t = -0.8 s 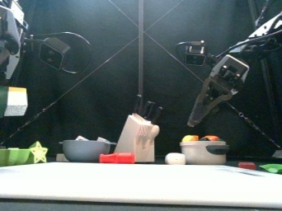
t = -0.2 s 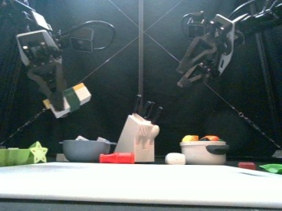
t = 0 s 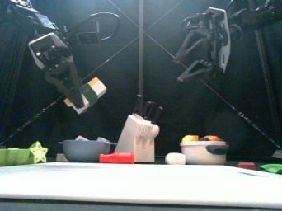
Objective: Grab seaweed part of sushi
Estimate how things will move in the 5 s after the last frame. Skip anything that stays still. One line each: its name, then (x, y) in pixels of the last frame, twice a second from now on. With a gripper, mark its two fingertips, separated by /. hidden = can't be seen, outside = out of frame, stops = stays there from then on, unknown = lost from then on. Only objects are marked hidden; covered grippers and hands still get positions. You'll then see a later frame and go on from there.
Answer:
toy sushi with green seaweed band: (85, 95) (111, 87) (126, 96) (133, 92) (135, 102) (134, 106) (137, 106) (139, 105) (138, 103) (140, 100) (141, 99)
robot's left gripper: (89, 106)/(85, 102) (115, 94)/(110, 97) (128, 101)/(127, 104) (135, 99)/(134, 101) (141, 108)/(140, 110) (139, 109)/(139, 112) (139, 109)/(139, 112) (137, 107)/(136, 109) (137, 106)/(137, 109) (140, 104)/(140, 105) (141, 103)/(140, 105)
robot's right gripper: (176, 55)/(180, 77) (160, 47)/(169, 73) (146, 61)/(158, 86) (135, 66)/(147, 91) (133, 73)/(147, 97) (136, 81)/(152, 103) (143, 88)/(160, 109) (149, 86)/(166, 107) (144, 77)/(159, 99) (142, 78)/(157, 102) (136, 81)/(153, 105)

